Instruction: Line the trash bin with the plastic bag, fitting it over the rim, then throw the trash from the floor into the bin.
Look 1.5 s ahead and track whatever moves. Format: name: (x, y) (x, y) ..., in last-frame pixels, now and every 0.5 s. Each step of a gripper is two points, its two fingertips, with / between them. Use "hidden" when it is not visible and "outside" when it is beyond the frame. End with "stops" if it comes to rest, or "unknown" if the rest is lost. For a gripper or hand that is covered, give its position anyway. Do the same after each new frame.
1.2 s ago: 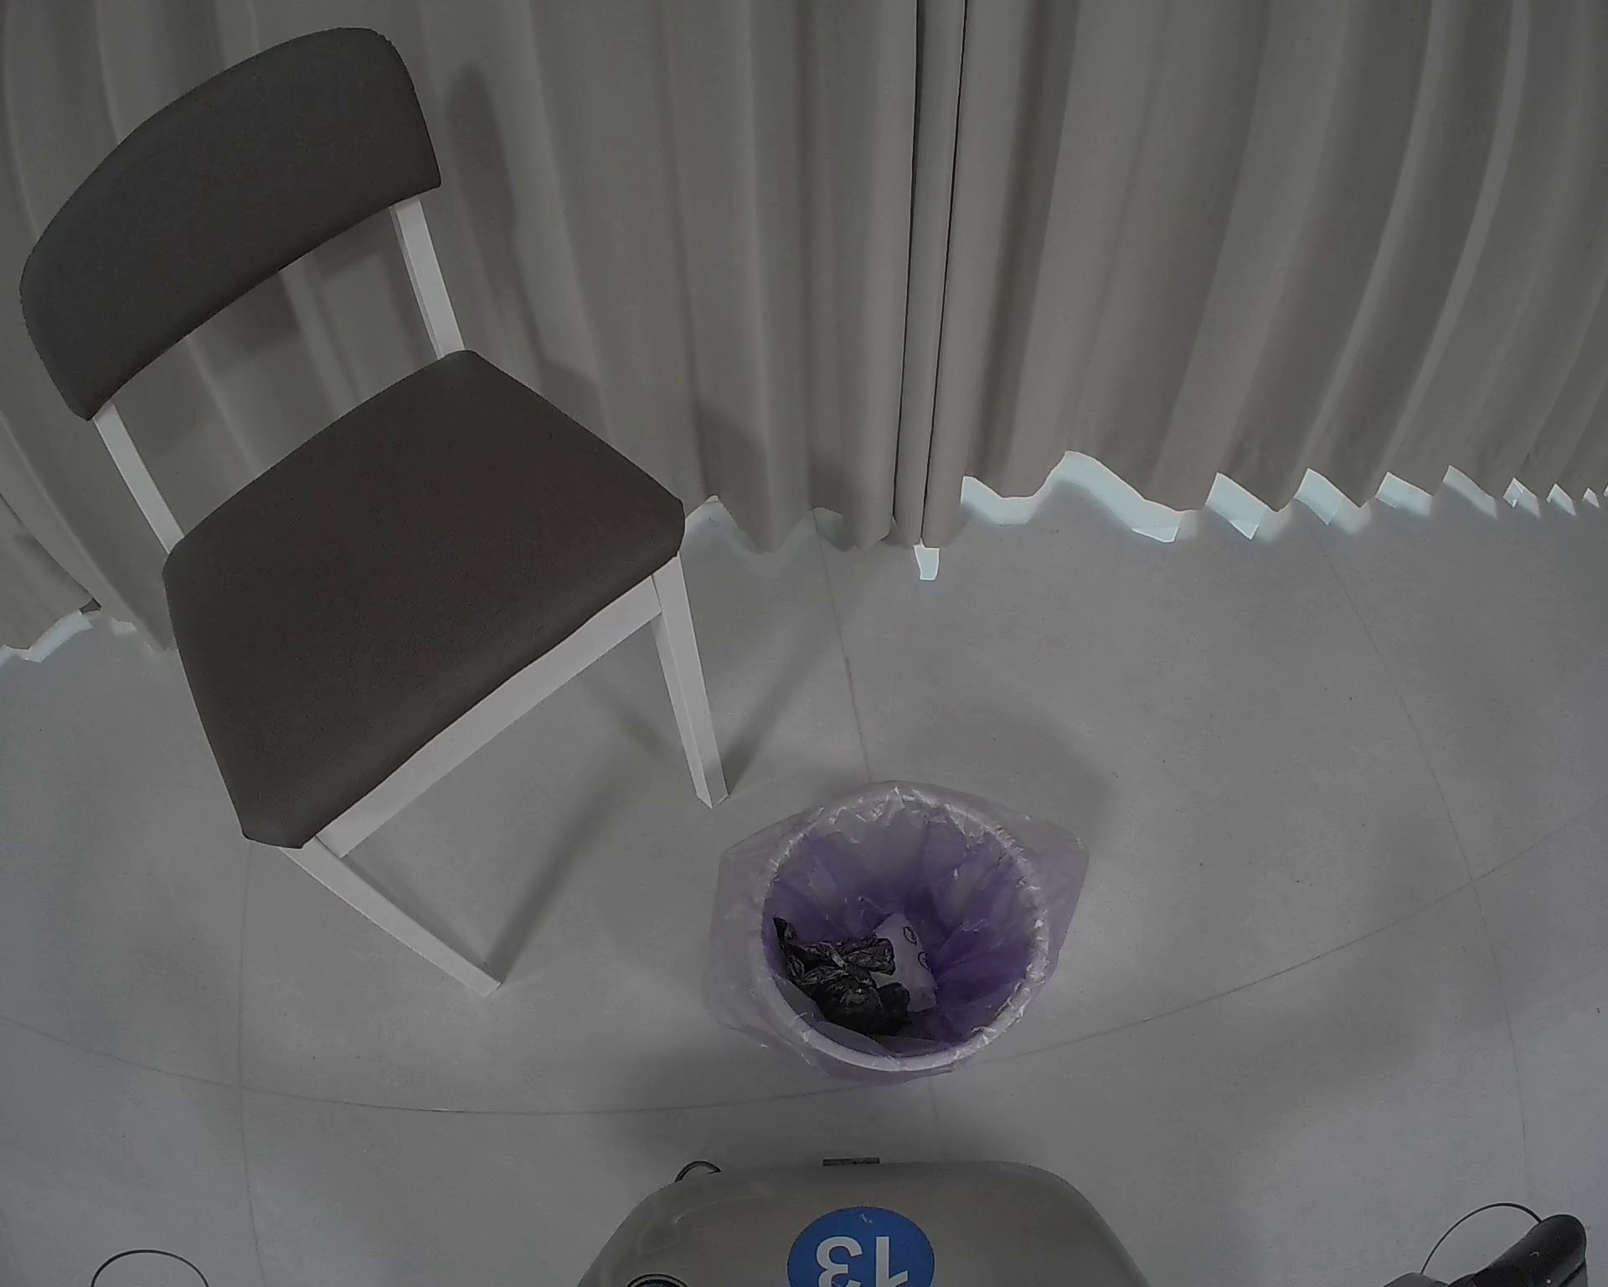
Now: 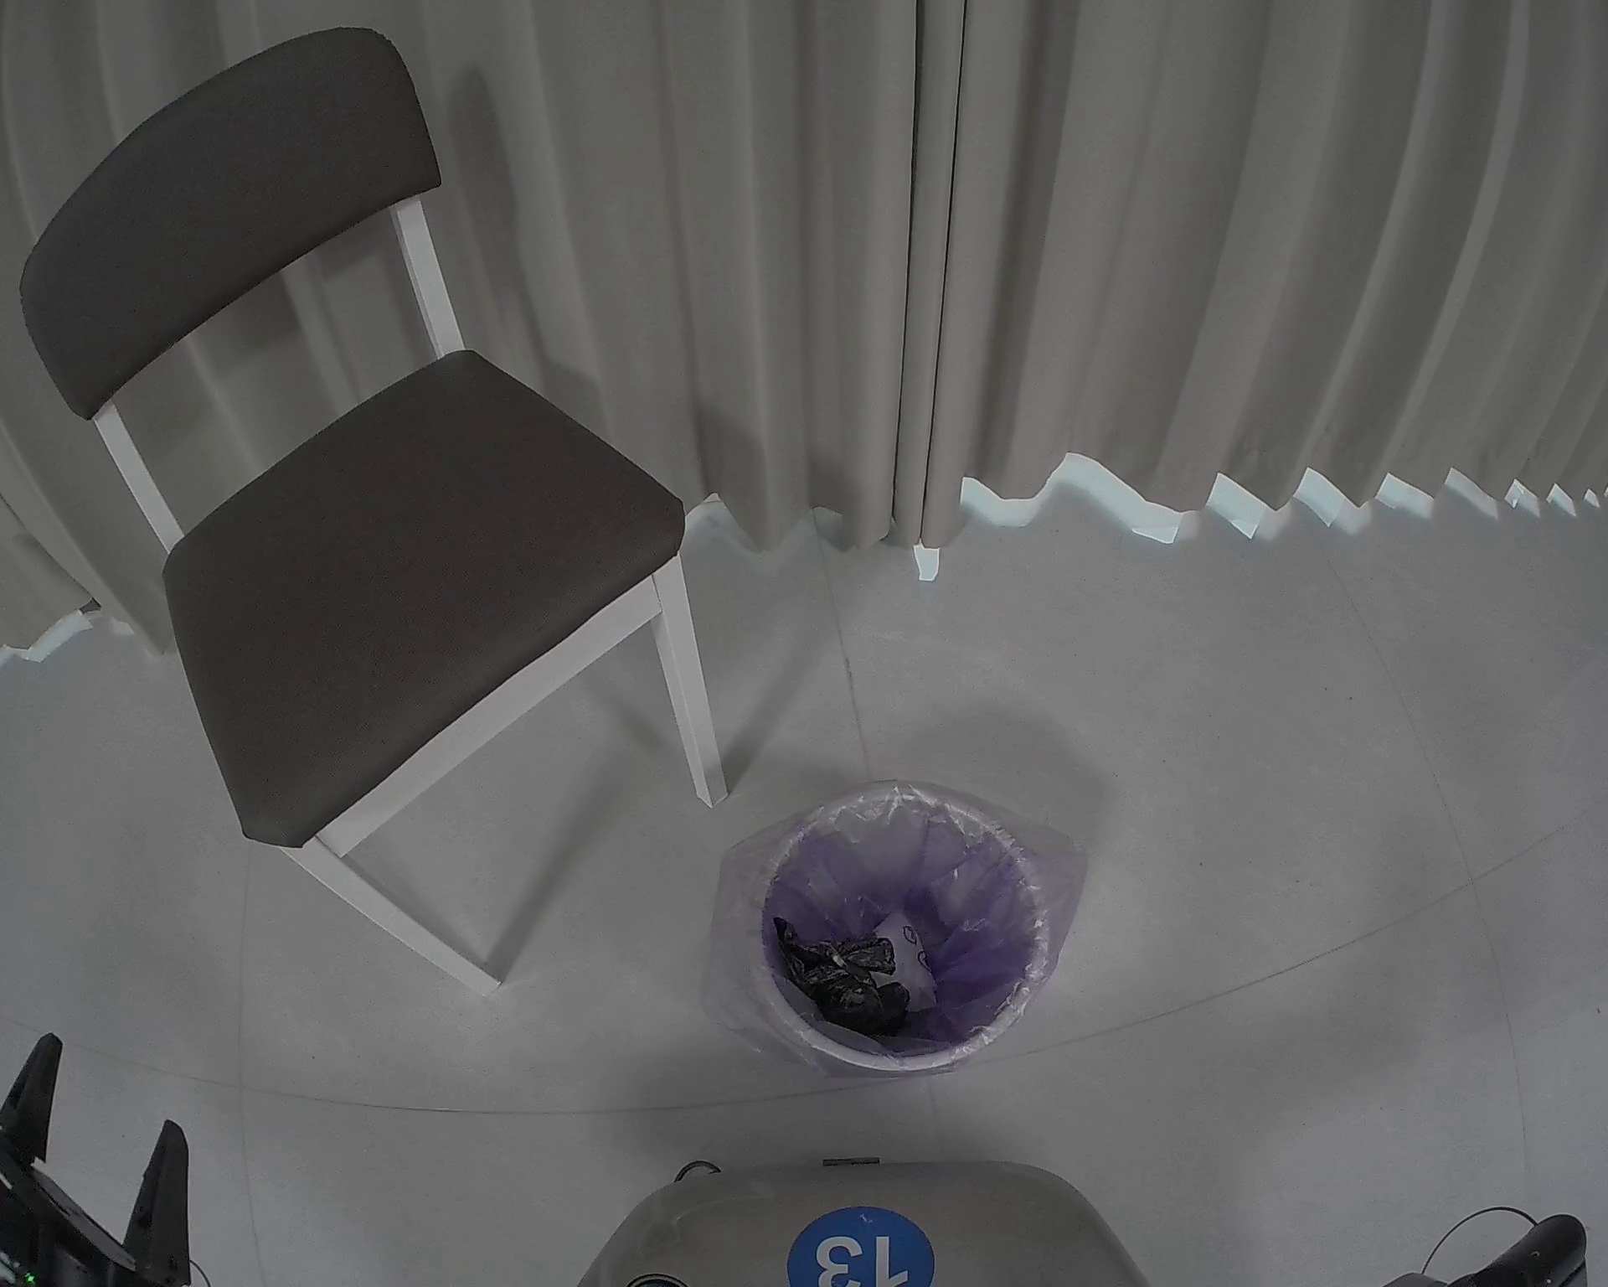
robot's left gripper: (68, 1049)/(187, 1133) (92, 1083)/(211, 1148) stops
robot's right gripper: outside (1602, 1017)/outside (1507, 1088)/(1594, 1026) (1516, 1079)/(1599, 1023)

